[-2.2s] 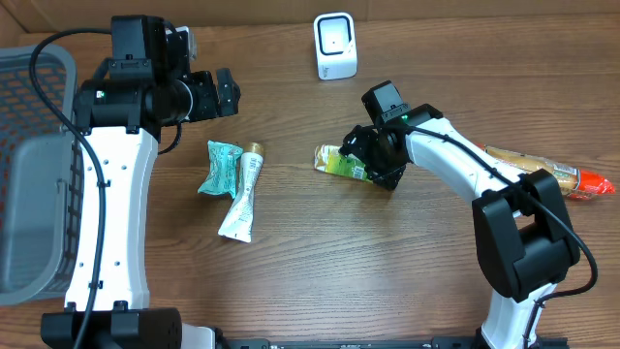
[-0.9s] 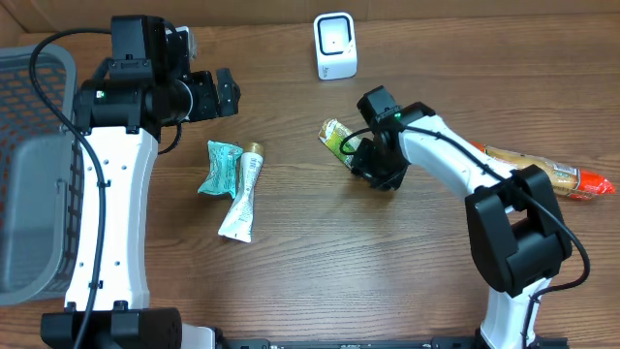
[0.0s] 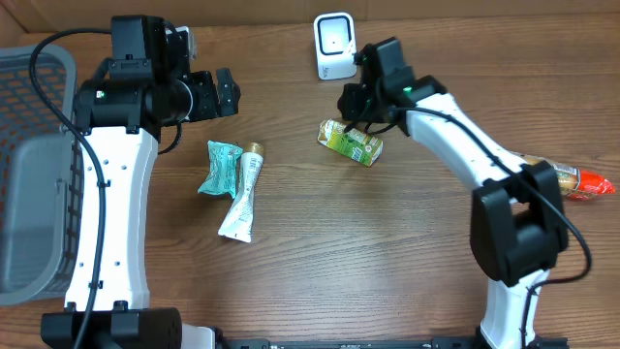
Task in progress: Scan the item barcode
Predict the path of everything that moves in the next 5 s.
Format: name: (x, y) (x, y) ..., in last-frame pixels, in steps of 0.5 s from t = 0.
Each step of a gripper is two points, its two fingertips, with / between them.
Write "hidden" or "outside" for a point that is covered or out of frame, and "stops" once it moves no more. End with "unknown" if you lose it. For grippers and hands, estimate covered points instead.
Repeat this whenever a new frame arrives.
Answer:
green snack packet: (350, 142) (346, 166) (345, 187) (347, 187) (352, 180) (356, 163) (356, 162) (362, 161) (389, 168) (376, 173) (371, 183)
robot's right gripper: (339, 107)/(351, 108) (333, 144)/(352, 148) (332, 172)/(359, 173) (323, 227)/(350, 212) (361, 193)/(391, 184) (356, 149)/(385, 162) (345, 159)/(370, 180) (353, 167)/(353, 168) (393, 174)/(393, 174) (358, 202)/(382, 188) (338, 190)/(376, 177)

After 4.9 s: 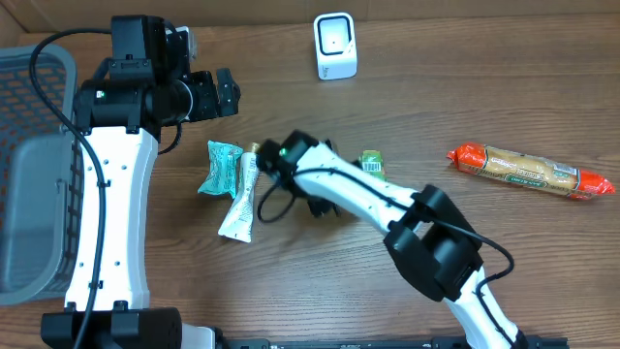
green snack packet: (371, 182) (370, 185) (368, 185) (368, 177) (365, 174) (361, 176) (359, 177) (358, 178) (357, 179) (361, 171) (370, 111)
robot's right gripper: (340, 202)/(371, 186) (356, 180)/(403, 183) (354, 206)/(389, 206) (373, 190)/(387, 188) (341, 204)/(374, 184) (362, 163)/(400, 157) (371, 176)/(398, 174) (368, 188)/(387, 184) (365, 196)/(373, 194) (377, 192)/(377, 192) (379, 136)/(379, 136)

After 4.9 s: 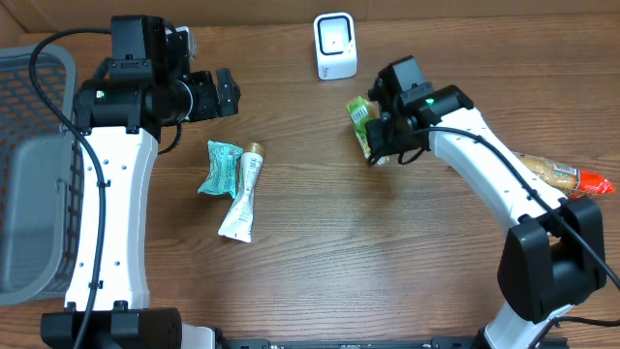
green snack packet: (368, 131) (379, 29) hidden hidden hidden (358, 14) (357, 19) (338, 34) (384, 70) (447, 110) (496, 146)
robot's right gripper: (380, 144)/(380, 144) (392, 63)/(392, 63) (383, 24)/(383, 24) outside (366, 24)/(366, 23) (371, 23)/(371, 23) (370, 30)/(370, 30) (350, 39)/(350, 39) (337, 78)/(337, 78) (408, 123)/(408, 123) (516, 173)/(516, 173)

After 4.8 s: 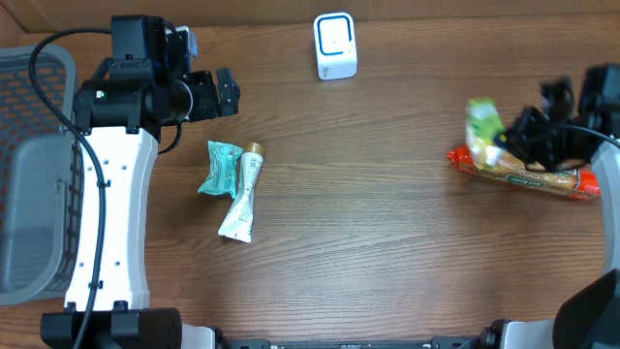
green snack packet: (484, 134) (513, 164) (546, 188) (545, 224) (543, 232) stops
white tube with gold cap: (243, 194) (243, 194) (243, 194) (243, 194) (243, 194) (243, 194) (243, 194) (243, 194) (251, 193) (260, 192) (334, 180)
robot's left gripper: (185, 101)/(236, 92) (185, 101)/(236, 92) (185, 101)/(236, 92) (185, 101)/(235, 92) (185, 101)/(236, 92) (185, 101)/(236, 92) (185, 103)/(236, 94) (138, 104)/(190, 88) (131, 111)/(183, 93) stops
robot's right gripper: (494, 140)/(494, 140) (523, 184)/(523, 184) (563, 199)/(563, 199) (528, 153)/(548, 191) (388, 110)/(423, 128) (277, 139)/(313, 147) (247, 175)/(280, 174) (245, 180)/(279, 174) (244, 187)/(278, 180) (258, 182)/(261, 182) (332, 166)/(334, 165)

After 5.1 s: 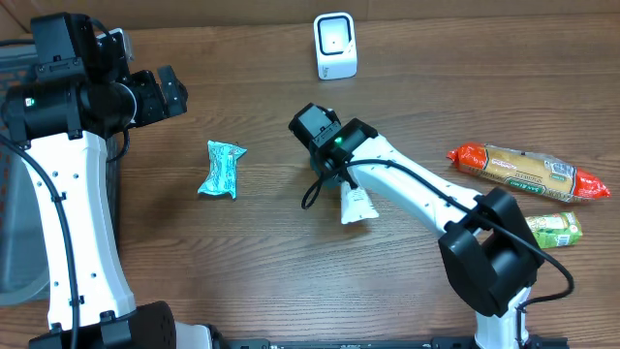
white tube with gold cap: (352, 176) (348, 184) (341, 185) (335, 185) (338, 182) (345, 175) (341, 133) (356, 99) (361, 60) (366, 4) (374, 18)
robot's right gripper: (344, 165)/(346, 164) (337, 190)/(358, 176) (344, 145)/(389, 138) (326, 193)/(363, 183) (340, 199)/(346, 196) (346, 189)/(347, 189) (337, 146)/(338, 146) (356, 131)/(356, 130) (359, 93)/(360, 93) (377, 12)/(377, 11) (395, 31)/(395, 31)

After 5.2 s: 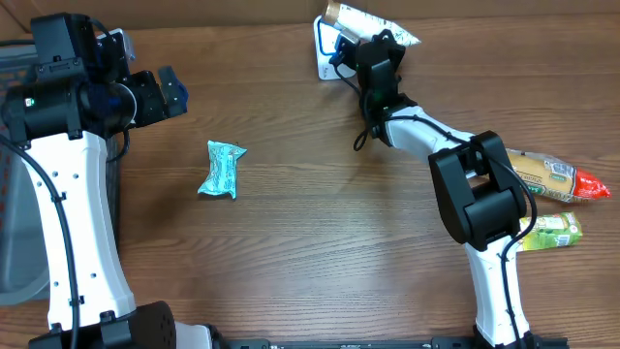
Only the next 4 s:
white tube with gold cap: (369, 26) (362, 26) (360, 32) (425, 38) (469, 65) (499, 106) (529, 147) stops
robot's right gripper: (389, 34)/(389, 34) (383, 35)/(383, 35) (382, 43)/(383, 43) (409, 43)/(410, 43) (511, 105)/(511, 106) (517, 138)/(517, 138) (503, 124)/(522, 160) (385, 87)/(423, 102) (237, 150)/(275, 134)

